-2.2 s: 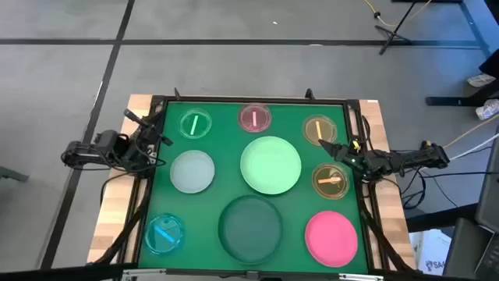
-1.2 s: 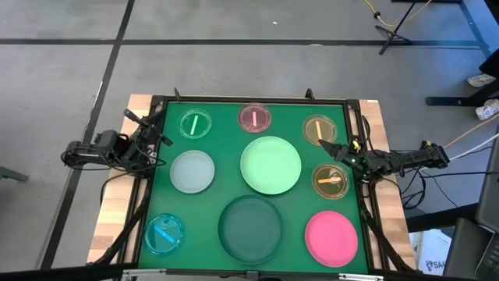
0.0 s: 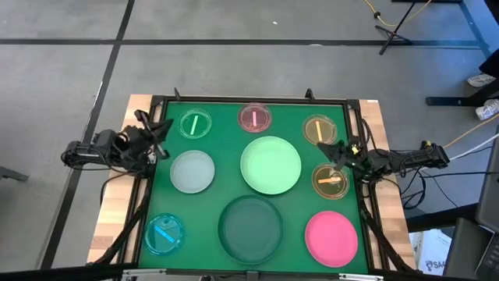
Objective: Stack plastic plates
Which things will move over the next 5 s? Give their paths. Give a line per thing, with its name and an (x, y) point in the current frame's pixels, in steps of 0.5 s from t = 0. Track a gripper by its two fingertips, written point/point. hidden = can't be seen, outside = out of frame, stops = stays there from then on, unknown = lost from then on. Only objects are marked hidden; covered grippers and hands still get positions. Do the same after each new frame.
robot's left gripper: (174, 121)/(174, 121) (201, 145)/(201, 145) (213, 151)/(213, 152) (215, 158)/(215, 159) (215, 171)/(213, 177) (219, 182)/(218, 187) (223, 188)/(221, 194) stops
robot's right gripper: (317, 145)/(317, 145) (308, 159)/(308, 159) (288, 164)/(288, 164) (264, 184)/(264, 182) (272, 212)/(274, 204) (276, 208)/(279, 202) (273, 210)/(276, 205) (273, 209)/(277, 204) (273, 209)/(276, 204) (271, 211)/(274, 206) (272, 208)/(272, 208)

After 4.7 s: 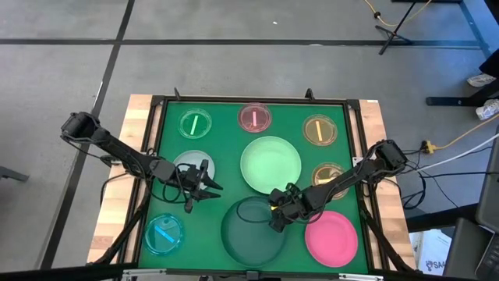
dark green plate: (253, 232) (257, 234) (262, 228) (265, 194) (270, 167) stops
robot's right gripper: (272, 209)/(273, 206) (272, 207)/(272, 207) (274, 199)/(274, 199) (280, 165)/(280, 165) (286, 138)/(286, 138) (288, 140)/(288, 140) (287, 143)/(290, 140) (284, 158)/(287, 151) (289, 200)/(290, 192) (315, 218)/(316, 210) (326, 217)/(326, 209)

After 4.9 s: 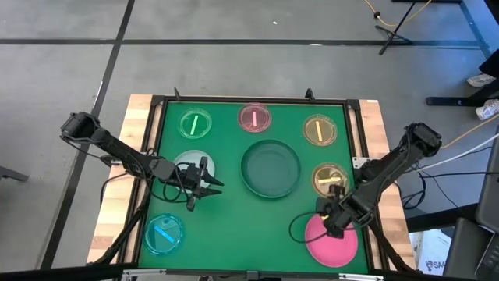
bright pink plate: (331, 239) (328, 241) (325, 244) (317, 245) (293, 220) (272, 178) (271, 165) stops
robot's left gripper: (224, 186)/(222, 192) (224, 186)/(222, 192) (224, 186)/(222, 192) (224, 186)/(222, 192) (224, 186)/(222, 192) (224, 186)/(222, 192) (224, 186)/(222, 192) (224, 186)/(222, 192) (224, 180)/(223, 187) (218, 178)/(219, 184) (212, 180)/(213, 186)
robot's right gripper: (325, 219)/(326, 210) (325, 218)/(326, 210) (323, 218)/(324, 216) (317, 221)/(317, 221) (292, 204)/(292, 203) (279, 160)/(279, 160) (284, 144)/(284, 143) (282, 148)/(282, 148) (280, 153)/(283, 147) (267, 176)/(269, 166) (263, 190)/(265, 180)

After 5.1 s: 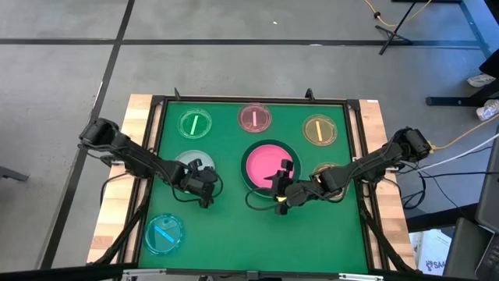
pale grey-blue plate: (192, 172) (196, 167) (207, 172) (215, 177) (220, 180) (222, 181) (225, 179) (241, 165) (264, 159) (271, 166) (272, 167)
robot's left gripper: (211, 181)/(213, 186) (210, 182)/(211, 185) (208, 190)/(209, 191) (216, 201)/(216, 201) (218, 203)/(218, 203) (220, 204)/(220, 204) (221, 201)/(221, 203) (219, 201)/(218, 208) (210, 199)/(209, 206) (200, 190)/(200, 197) (200, 182)/(201, 189)
robot's right gripper: (263, 190)/(265, 180) (262, 190)/(264, 180) (260, 190)/(262, 180) (249, 203)/(248, 187) (236, 205)/(233, 194) (236, 200)/(234, 196) (237, 199)/(236, 198) (246, 189)/(245, 189) (267, 182)/(267, 182) (273, 186)/(273, 186) (272, 187)/(272, 187)

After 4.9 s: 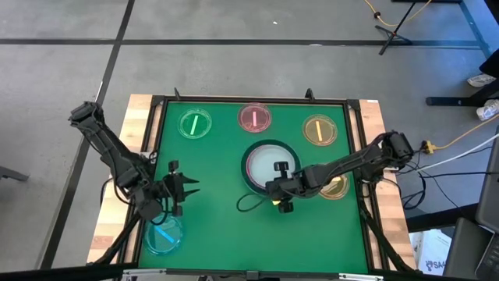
small translucent orange plate: (331, 181) (331, 181) (331, 181) (331, 181) (331, 181) (327, 176) (323, 171) (314, 169) (287, 164) (275, 164) (271, 164)
robot's right gripper: (271, 187)/(271, 187) (267, 188)/(267, 185) (282, 193)/(282, 184) (310, 198)/(313, 191) (312, 191)/(316, 185) (313, 190)/(316, 185) (314, 186)/(314, 186) (311, 181)/(311, 181) (282, 180)/(282, 180) (271, 182)/(271, 182) (270, 182)/(271, 176)

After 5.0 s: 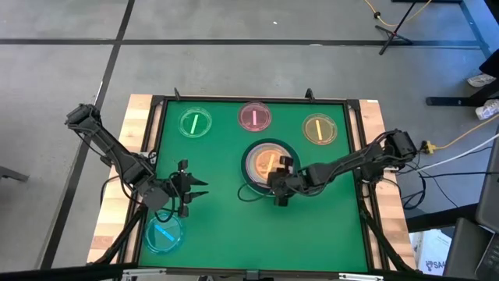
small translucent orange plate: (320, 129) (320, 129) (320, 129) (320, 129) (320, 129) (319, 129) (318, 128) (309, 125) (289, 143) (274, 163) (272, 164)
robot's right gripper: (270, 182)/(271, 176) (278, 172)/(280, 165) (298, 157)/(301, 151) (312, 150)/(315, 144) (311, 149)/(314, 143) (309, 143)/(312, 138) (311, 140)/(311, 140) (308, 136)/(308, 136) (288, 152)/(288, 152) (279, 180)/(279, 180) (277, 182)/(277, 176)

